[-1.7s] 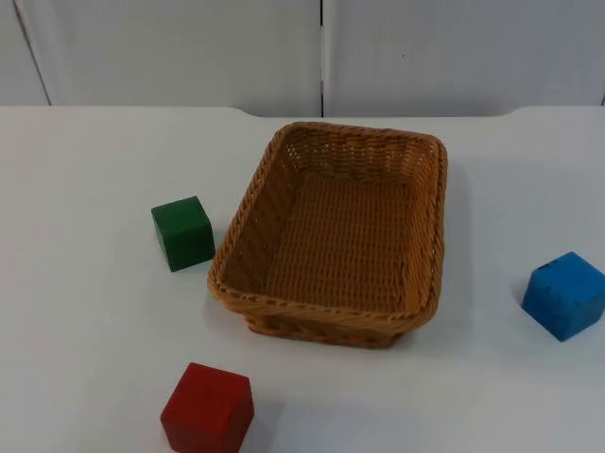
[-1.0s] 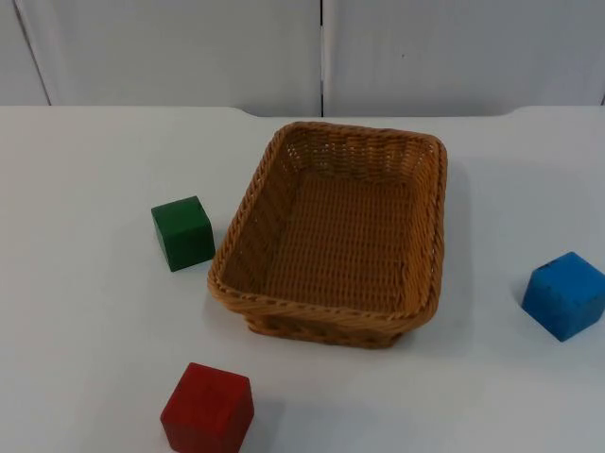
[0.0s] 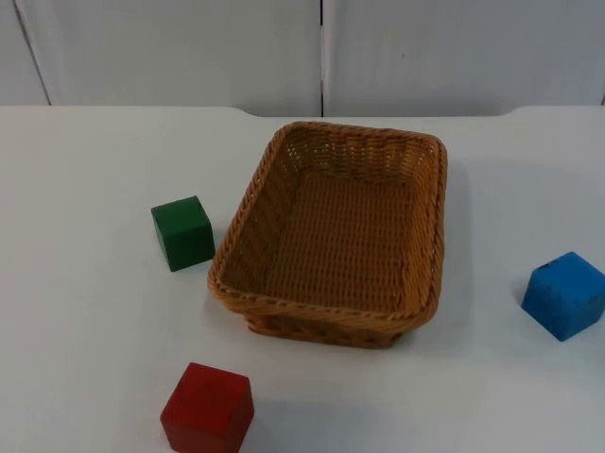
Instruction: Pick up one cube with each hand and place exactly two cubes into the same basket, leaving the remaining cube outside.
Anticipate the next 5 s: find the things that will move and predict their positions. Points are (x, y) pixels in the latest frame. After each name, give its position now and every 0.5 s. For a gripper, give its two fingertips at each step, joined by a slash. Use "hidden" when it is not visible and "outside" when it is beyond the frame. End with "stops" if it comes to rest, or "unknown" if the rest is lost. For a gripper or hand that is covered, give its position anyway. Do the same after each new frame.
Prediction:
green cube: (182, 233) (182, 233) (182, 233) (182, 233) (182, 233) (182, 233) (182, 233) (182, 233) (182, 233) (182, 233) (170, 224)
blue cube: (565, 296) (565, 296) (565, 296) (565, 296) (565, 296) (565, 296) (565, 296) (565, 296) (565, 296) (565, 296) (570, 281)
robot's left gripper: outside outside outside outside/(18, 92) outside/(56, 110) (62, 126)/(120, 154) (109, 150)/(148, 191) (147, 174)/(176, 222) (173, 194)/(194, 246) (177, 207)/(198, 259) (181, 212)/(195, 247)
robot's right gripper: outside outside outside outside outside (572, 283)/outside (561, 294)/outside (555, 300)/outside (535, 318)/(603, 289) (531, 312)/(599, 283) (537, 321)/(592, 297)

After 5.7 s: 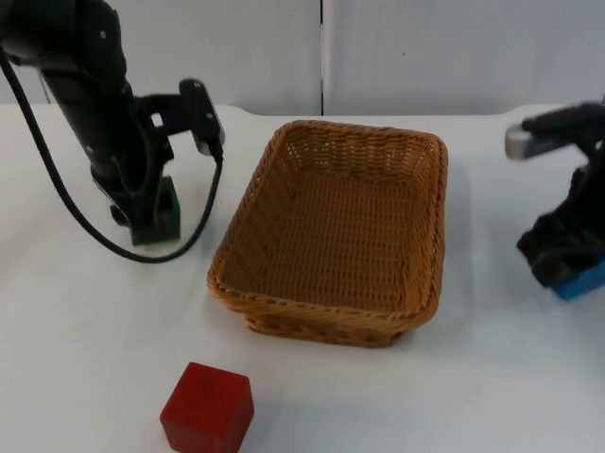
green cube: (153, 210) (116, 78) (125, 26) (154, 32) (198, 57) (251, 122) (282, 199) (294, 230) (302, 246) (319, 253) (319, 253)
blue cube: (577, 259) (602, 112) (603, 83) (603, 55) (570, 39) (477, 61) (407, 118) (392, 148) (383, 164) (363, 183) (363, 183)
robot's left gripper: (158, 204)/(167, 235) (116, 71)/(132, 107) (114, 8)/(141, 40) (132, 14)/(161, 41) (195, 35)/(222, 63) (243, 113)/(271, 136) (280, 190)/(307, 210) (291, 227)/(319, 248) (297, 240)/(325, 260) (293, 234)/(333, 260) (293, 224)/(334, 251)
robot's right gripper: (549, 290)/(586, 274) (581, 131)/outside (596, 93)/outside (596, 93)/outside (558, 47)/outside (440, 85)/(479, 74) (378, 132)/(412, 126) (359, 155)/(392, 150) (355, 173)/(387, 168) (347, 172)/(391, 165) (342, 143)/(386, 137)

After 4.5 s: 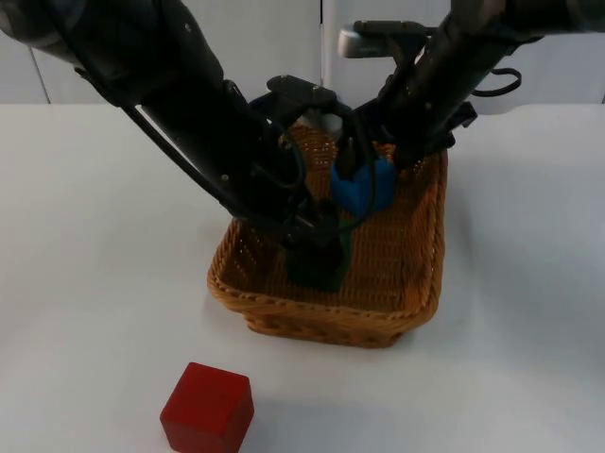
robot's left gripper: (293, 234)/(333, 260) (293, 224)/(334, 251) (288, 123)/(330, 155) (274, 81)/(322, 111) (252, 39)/(304, 70) (232, 6)/(288, 35) (219, 20)/(277, 47) (160, 7)/(224, 42) (75, 23)/(146, 65) outside outside
robot's right gripper: (347, 172)/(391, 165) (342, 143)/(386, 137) (335, 69)/(380, 65) outside outside outside outside outside outside outside outside

